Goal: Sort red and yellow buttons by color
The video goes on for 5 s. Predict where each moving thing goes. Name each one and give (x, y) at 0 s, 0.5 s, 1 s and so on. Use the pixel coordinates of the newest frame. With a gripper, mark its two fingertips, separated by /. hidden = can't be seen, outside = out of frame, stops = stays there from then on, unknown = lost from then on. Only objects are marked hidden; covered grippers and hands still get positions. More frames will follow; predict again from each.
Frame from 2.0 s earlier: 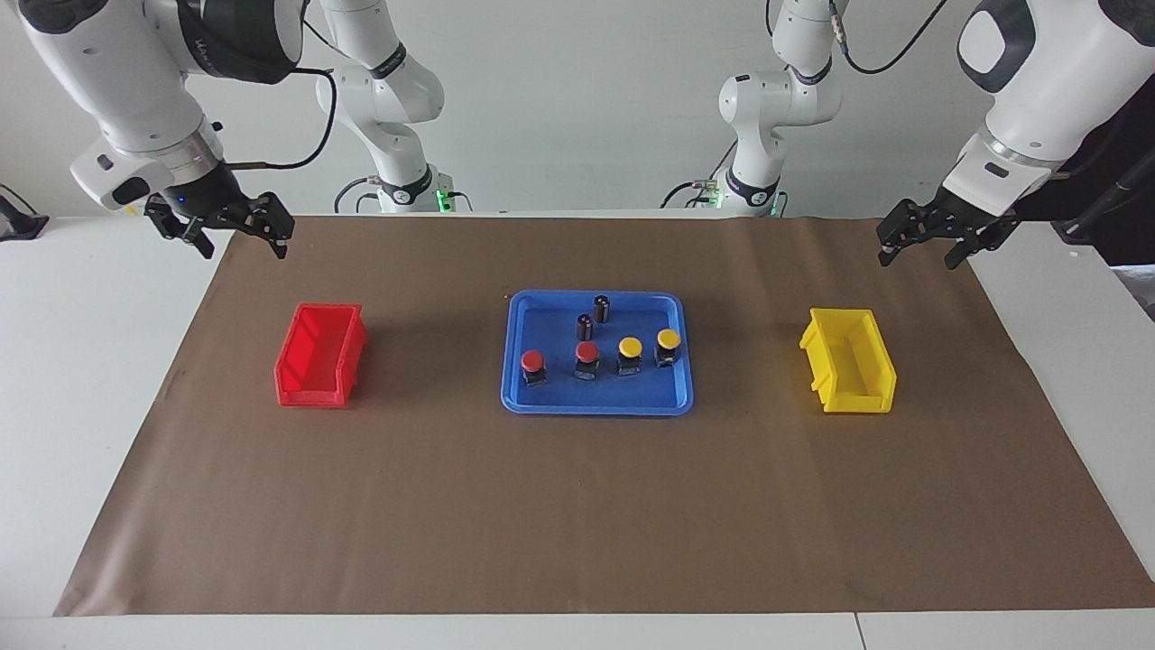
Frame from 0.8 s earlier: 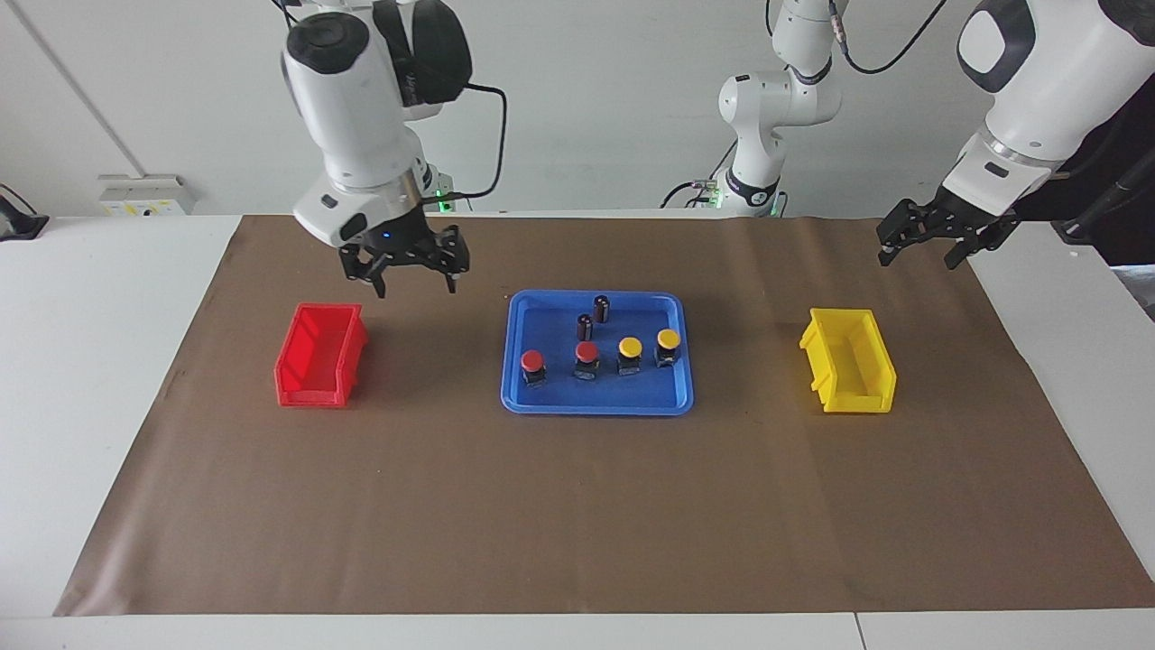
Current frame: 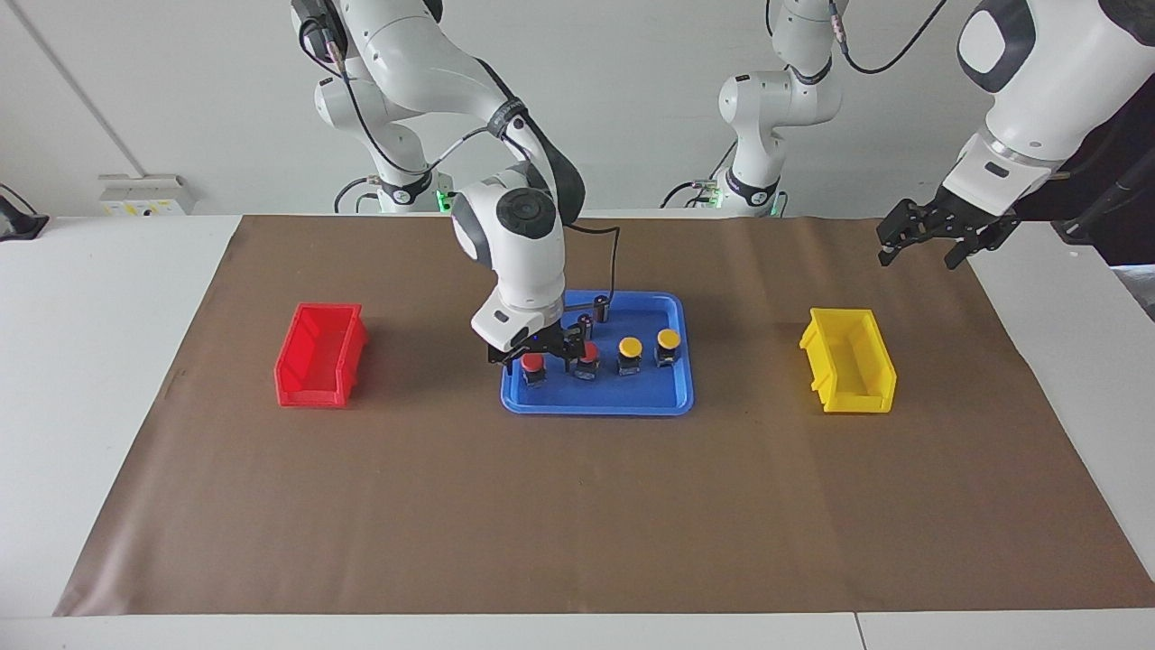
red push button: (532, 367) (530, 366) (485, 345) (406, 335) (306, 339) (319, 336) (328, 334) stops
yellow push button: (668, 347) (668, 347) (668, 347) (668, 347) (668, 347) (668, 348) (687, 329) (806, 326) (861, 336) (846, 345) (844, 344)
robot's left gripper: (888, 261)/(949, 263) (888, 261)/(949, 263) (889, 261)/(950, 264) (748, 307)/(801, 306) (661, 337)/(699, 334) (651, 343)/(685, 340) (671, 329)/(692, 326) (832, 318)/(855, 318) (859, 329)/(881, 328) (840, 341)/(860, 341) (832, 341)/(867, 340)
robot's right gripper: (512, 372)/(564, 369) (514, 371)/(555, 369) (509, 360)/(532, 360) (359, 318)/(386, 314) (292, 340)/(316, 336) (305, 334)/(328, 330) (312, 337)/(335, 332) (270, 322)/(323, 308) (438, 316)/(496, 308) (564, 355)/(616, 351) (564, 365)/(607, 363)

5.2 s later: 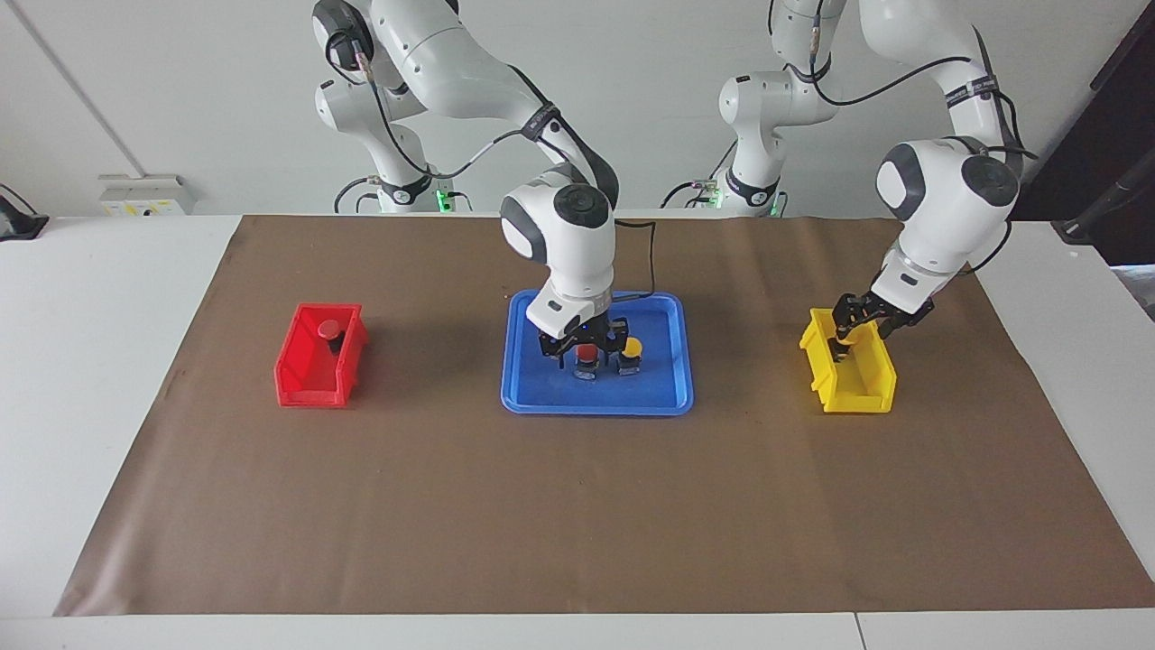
red push button: (587, 359) (587, 359) (577, 358) (484, 345) (350, 337) (306, 349) (311, 351) (314, 355) stops
yellow push button: (630, 356) (630, 356) (630, 356) (630, 356) (630, 356) (630, 356) (652, 357) (730, 360) (809, 363) (863, 365) (860, 372)
robot's left gripper: (843, 337)/(882, 335) (896, 262)/(957, 262) (862, 286)/(921, 289) (720, 335)/(772, 334) (620, 347)/(668, 344) (616, 353)/(650, 350) (634, 352)/(655, 349) (808, 351)/(832, 348) (887, 358)/(912, 358) (860, 358)/(883, 359) (854, 368)/(876, 369)
robot's right gripper: (563, 365)/(604, 363) (565, 365)/(603, 363) (575, 363)/(599, 361) (492, 348)/(513, 346) (309, 336)/(332, 330) (297, 353)/(319, 347) (301, 356)/(322, 352) (308, 362)/(329, 358) (269, 346)/(325, 333) (217, 270)/(285, 262) (205, 246)/(274, 244)

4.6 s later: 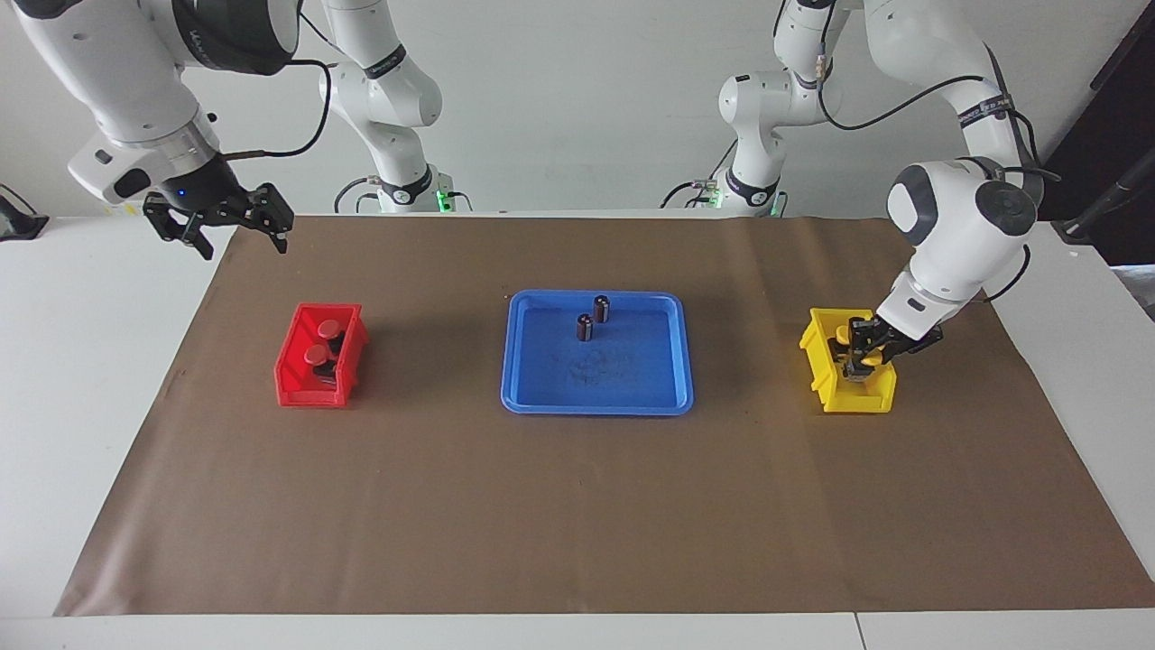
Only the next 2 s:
robot's left gripper: (859, 359)/(882, 360) (853, 368)/(875, 369) (852, 370)/(878, 370) (867, 367)/(902, 368) (891, 314)/(951, 319)

